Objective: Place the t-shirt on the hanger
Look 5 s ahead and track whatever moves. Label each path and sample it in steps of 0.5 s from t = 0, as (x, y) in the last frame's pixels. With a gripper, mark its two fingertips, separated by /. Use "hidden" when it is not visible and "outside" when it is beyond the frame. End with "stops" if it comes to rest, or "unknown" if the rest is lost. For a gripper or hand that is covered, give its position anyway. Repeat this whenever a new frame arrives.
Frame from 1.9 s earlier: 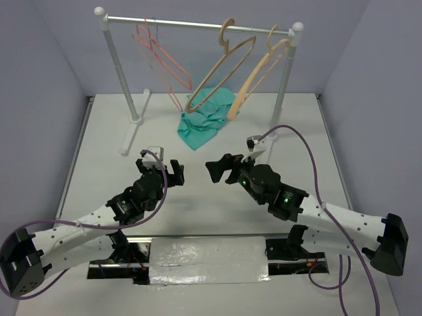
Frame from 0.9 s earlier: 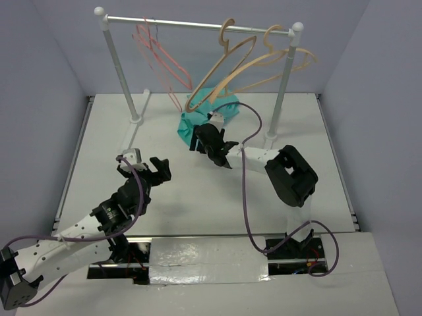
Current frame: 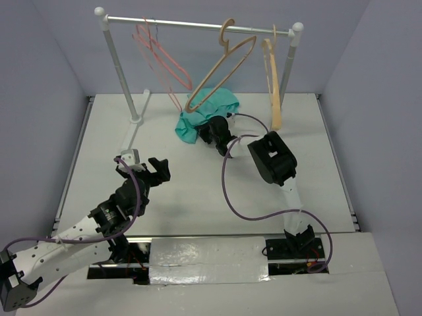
teal t-shirt: (205, 113) (212, 138) (211, 164) (205, 184) (204, 186) (204, 186) (204, 186) (204, 186) (204, 176) (204, 162) (204, 164)
light beige plastic hanger: (272, 79) (274, 73) (275, 70) (276, 70) (274, 71) (270, 73) (269, 75) (269, 76) (270, 78) (268, 79) (265, 77)
robot's left gripper: (144, 163)/(166, 159) (144, 163)/(166, 159) (149, 167)/(171, 164) (164, 165)/(185, 167) (187, 164)/(205, 169) (177, 176)/(196, 181) (179, 187)/(195, 195) (189, 188)/(189, 188) (185, 176)/(185, 176) (179, 136)/(179, 136) (173, 158)/(173, 158)
robot's right gripper: (197, 127)/(198, 130) (212, 166)/(212, 166) (198, 217)/(198, 217) (214, 203)/(224, 206) (240, 191)/(249, 195) (220, 199)/(234, 198) (208, 203)/(221, 202) (205, 205)/(217, 205) (224, 197)/(224, 197) (250, 148)/(250, 148) (213, 181)/(225, 177)

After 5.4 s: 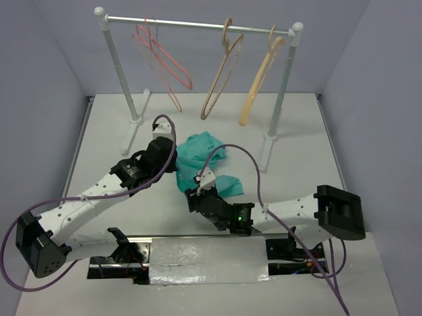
robot's left gripper: (173, 158)/(173, 158) (171, 158)/(171, 158) (173, 165)/(173, 165) (180, 164)/(180, 164) (182, 165)/(182, 165) (180, 166)/(180, 166) stops
robot's right gripper: (186, 191)/(200, 184) (210, 177)/(210, 177) (223, 169)/(223, 169) (221, 177)/(229, 176) (220, 135)/(240, 136) (230, 71)/(249, 81) (232, 63)/(250, 74) (235, 68)/(253, 78) (246, 76)/(257, 81) (257, 77)/(261, 79) (267, 72)/(272, 73)

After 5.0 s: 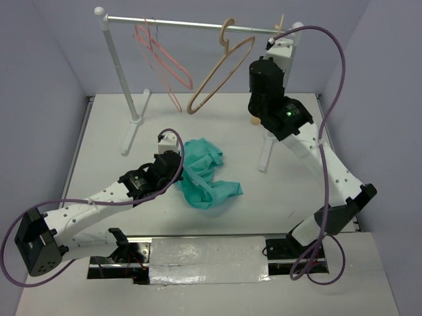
teal t-shirt: (205, 176) (205, 176) (205, 175) (204, 174) (203, 173) (201, 172) (200, 172) (199, 170) (199, 169) (197, 168) (191, 171)
light beige plastic hanger: (268, 74) (267, 93) (260, 126) (252, 156) (245, 179) (243, 184) (239, 185) (234, 180) (230, 176) (221, 178) (213, 175)
robot's left gripper: (177, 165)/(177, 165) (177, 165)/(177, 165) (177, 166)/(177, 166) (179, 161)/(179, 161) (183, 151)/(183, 151) (176, 147)/(176, 147) (177, 144)/(177, 144) (178, 144)/(178, 144) (177, 147)/(177, 147) (182, 139)/(182, 139) (191, 146)/(191, 146)
robot's right gripper: (266, 73)/(271, 74) (261, 93)/(266, 93) (270, 119)/(275, 119) (261, 163)/(265, 162) (260, 188)/(263, 186) (258, 190)/(261, 187) (253, 190)/(256, 188) (246, 182)/(249, 180) (242, 178)/(245, 176) (229, 183)/(232, 181) (219, 182)/(222, 179)

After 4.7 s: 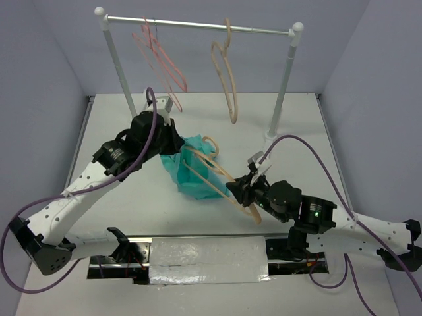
teal t-shirt: (194, 168) (188, 172) (185, 174) (200, 161) (205, 178) (200, 184) (197, 190) (193, 198) (189, 207) (188, 208) (187, 211)
light beige plastic hanger: (218, 178) (210, 173) (209, 171) (225, 155) (223, 163) (213, 169) (206, 176) (201, 188) (196, 200) (194, 200) (191, 204)
robot's left gripper: (182, 141)/(182, 141) (198, 152)/(198, 152) (205, 156)/(219, 165) (181, 133)/(196, 150) (188, 134)/(197, 158) (225, 162)/(225, 190) (212, 153)/(215, 180) (207, 164)/(208, 185) (202, 185)/(201, 199) (196, 184)/(196, 202) (194, 192)/(194, 194)
robot's right gripper: (226, 183)/(229, 180) (215, 179)/(218, 176) (220, 183)/(223, 180) (244, 183)/(246, 179) (244, 186)/(246, 182) (236, 190)/(238, 186) (232, 196)/(234, 191) (228, 200)/(230, 196) (223, 206)/(224, 201) (222, 203)/(224, 198) (221, 202)/(222, 200)

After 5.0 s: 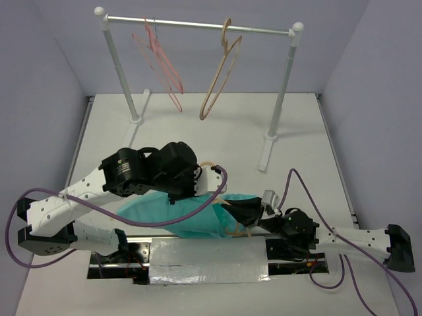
teal t-shirt: (187, 211) (185, 210) (182, 207) (181, 208) (182, 212) (184, 213) (185, 213) (184, 213) (189, 210) (194, 207) (198, 203)
light beige plastic hanger: (191, 204) (189, 197) (179, 191) (180, 194) (185, 204) (188, 205) (190, 207) (187, 204) (183, 192) (184, 188) (191, 188)
robot's left gripper: (194, 192)/(194, 194) (183, 179)/(183, 182) (173, 174)/(174, 177) (174, 179)/(175, 182) (178, 189)/(178, 192) (183, 189)/(183, 192) (185, 190)/(185, 193) (181, 188)/(181, 191) (172, 173)/(172, 176) (172, 168)/(173, 171) (180, 170)/(181, 173)
robot's right gripper: (221, 202)/(222, 200) (223, 200)/(230, 189) (248, 178)/(255, 173) (249, 178)/(256, 177) (228, 192)/(235, 187) (215, 207)/(221, 201) (209, 207)/(213, 203) (213, 199)/(213, 199) (248, 182)/(248, 182) (255, 180)/(255, 180) (236, 177)/(236, 177)

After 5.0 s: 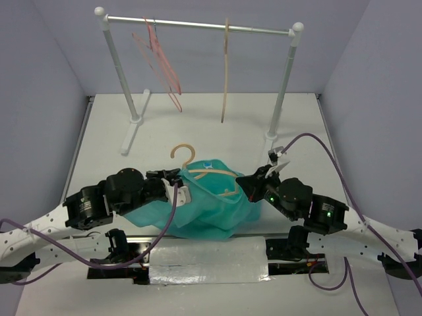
teal t-shirt: (198, 203) (201, 213) (206, 228) (207, 227) (208, 224) (211, 205) (216, 190) (218, 206) stops
light beige plastic hanger: (191, 188) (201, 207) (201, 222) (203, 218) (207, 212) (214, 189) (216, 162) (217, 178) (220, 179) (218, 178) (221, 180)
robot's left gripper: (180, 170)/(181, 173) (197, 191)/(197, 194) (190, 206)/(190, 209) (190, 211)/(190, 214) (183, 185)/(184, 194) (164, 172)/(169, 186) (171, 169)/(176, 182) (215, 177)/(218, 192) (227, 181)/(230, 195) (233, 189)/(233, 189) (226, 197)/(226, 197)
robot's right gripper: (236, 177)/(236, 177) (217, 190)/(217, 190) (213, 205)/(218, 191) (188, 205)/(194, 188) (195, 182)/(195, 182) (212, 167)/(212, 167) (219, 128)/(219, 128) (206, 151)/(206, 151) (213, 152)/(213, 152) (213, 152)/(213, 152) (217, 155)/(217, 155)

